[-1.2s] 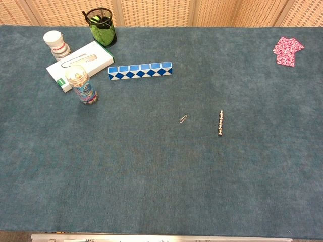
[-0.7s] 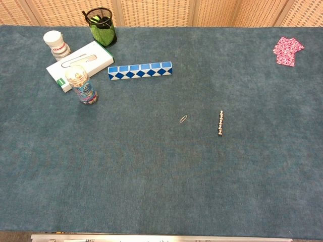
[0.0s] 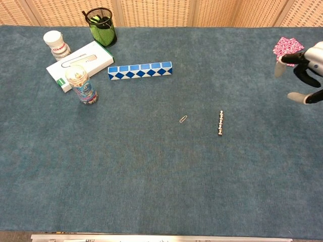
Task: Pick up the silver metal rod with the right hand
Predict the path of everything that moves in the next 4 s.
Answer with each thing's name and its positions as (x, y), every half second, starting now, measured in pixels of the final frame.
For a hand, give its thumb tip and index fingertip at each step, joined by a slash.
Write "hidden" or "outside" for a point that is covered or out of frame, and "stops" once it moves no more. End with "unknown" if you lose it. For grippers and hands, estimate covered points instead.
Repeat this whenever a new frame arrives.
silver beaded metal rod: (221, 123) (221, 123) (221, 123) (221, 123) (221, 123) (221, 123) (220, 122) (212, 113) (202, 105)
white five-fingered robot hand: (289, 96)/(278, 76) (253, 105)/(243, 93) (235, 115)/(226, 107) (229, 118)/(222, 112) (226, 119)/(220, 113) (225, 118)/(220, 113) (223, 116)/(220, 111) (216, 107)/(211, 102) (206, 99)/(203, 94)

